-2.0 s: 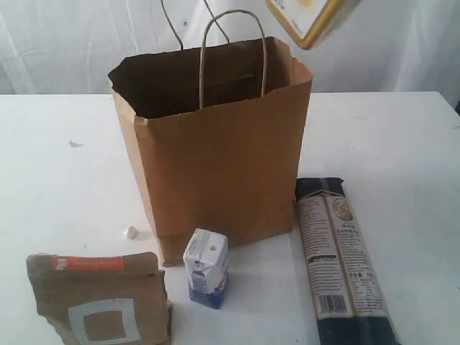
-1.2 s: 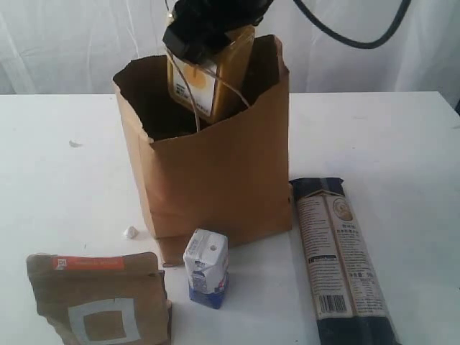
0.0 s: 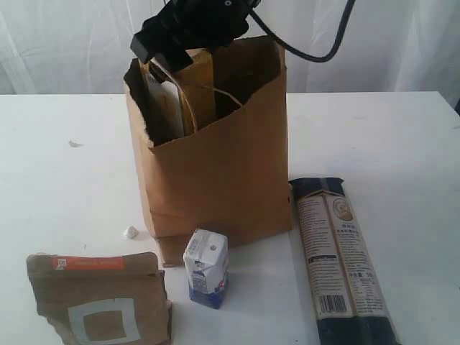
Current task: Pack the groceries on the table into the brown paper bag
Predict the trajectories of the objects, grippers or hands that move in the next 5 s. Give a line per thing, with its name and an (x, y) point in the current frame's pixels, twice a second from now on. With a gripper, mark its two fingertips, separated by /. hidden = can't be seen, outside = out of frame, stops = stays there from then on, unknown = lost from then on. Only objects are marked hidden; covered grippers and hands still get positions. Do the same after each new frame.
robot's right gripper: (154, 77)/(194, 56) (156, 67)/(199, 46) (183, 38)/(228, 14) outside (295, 6)/outside (292, 239)/(335, 200) (246, 275)/(281, 234) (209, 287)/(237, 243) (187, 269)/(215, 227) (185, 260)/(215, 222) (183, 253)/(225, 232)

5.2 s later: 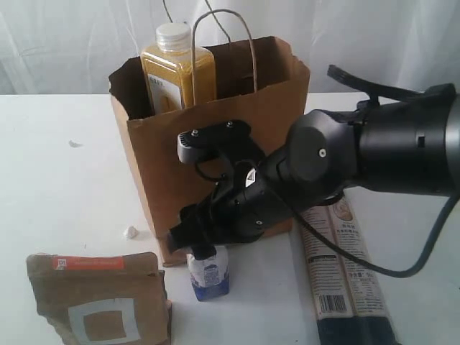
small white and blue carton: (208, 264) (209, 264) (215, 256) (243, 185) (295, 37) (272, 12) (237, 56) hidden hidden hidden hidden
robot's right gripper: (181, 246)/(224, 227) (180, 261)/(222, 244) (187, 265)/(222, 249) (217, 198)/(255, 176) outside outside (206, 46)/(246, 33) (226, 71)/(265, 58) (228, 81)/(266, 68) (222, 82)/(271, 65) (231, 46)/(283, 29)

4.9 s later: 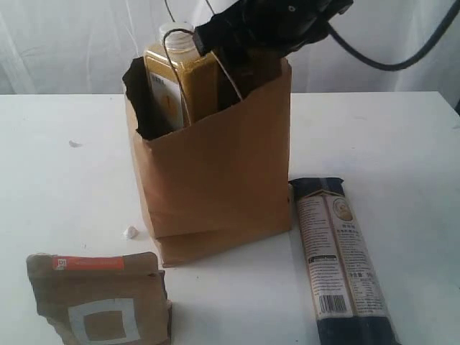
brown pouch with red label: (102, 302) (102, 302) (102, 302) (102, 302) (102, 302) (102, 302) (101, 300) (103, 200) (140, 55) (277, 4) (275, 8)
robot's right gripper: (224, 66)/(274, 50) outside outside (336, 112)/(377, 77) (111, 244)/(137, 171) (69, 286)/(86, 220) (101, 307)/(109, 264) (86, 228)/(87, 225) outside outside outside

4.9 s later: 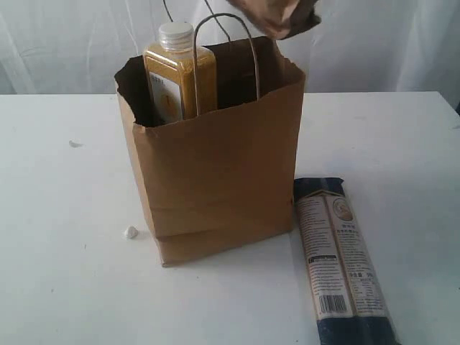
yellow grain bottle with white cap: (182, 90) (182, 90) (182, 90) (182, 90) (182, 90) (185, 88) (200, 87) (211, 95) stops
brown pouch with red label: (279, 7) (262, 11) (265, 32) (266, 55) (261, 78) (259, 101) (259, 101) (255, 99) stops
robot's right gripper: outside outside outside outside (264, 23)/(266, 22) (241, 48)/(279, 33) (243, 9)/outside outside outside (453, 146)/outside outside

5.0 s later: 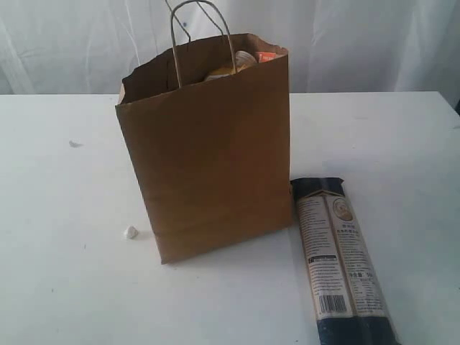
small white garlic clove: (131, 232) (131, 232) (131, 232) (131, 232) (131, 232) (131, 232) (131, 232) (125, 235) (112, 244) (79, 214) (52, 100)
robot's left gripper: outside outside outside (5, 254)/(57, 249) (74, 245)/(115, 237) (87, 235)/(126, 226) (104, 234)/(141, 225) (119, 233)/(146, 230) (117, 241)/(126, 241) (79, 222)/(88, 222) (46, 77)/(55, 74)
robot's right gripper: outside (454, 280)/(454, 280) (451, 277)/(451, 277) (447, 283)/(447, 283) (447, 284)/(447, 284) (447, 284)/(447, 284) (447, 284)/(447, 284) (447, 284)/(447, 284) (447, 284)/(447, 284) (447, 284)/(447, 284) (443, 289)/(443, 289)

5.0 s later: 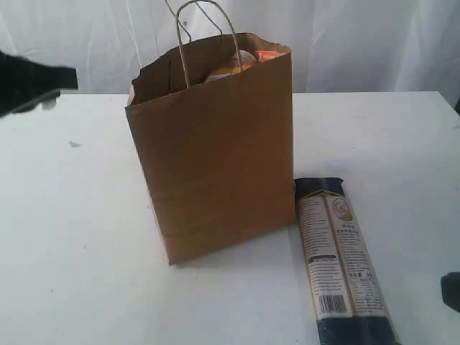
small white garlic clove: (49, 103) (103, 54) (147, 44) (160, 63) hidden hidden hidden hidden hidden hidden hidden
robot's left gripper: (47, 87)/(57, 85) (94, 9)/(102, 6) (154, 30)/(161, 28) (147, 42)/(189, 30) (103, 10)/outside outside outside outside outside outside outside
robot's right gripper: (443, 288)/(443, 288) (443, 289)/(443, 289) (443, 289)/(443, 289) (443, 290)/(443, 290) (445, 296)/(445, 296) (445, 296)/(445, 296) (445, 305)/(445, 305) stops

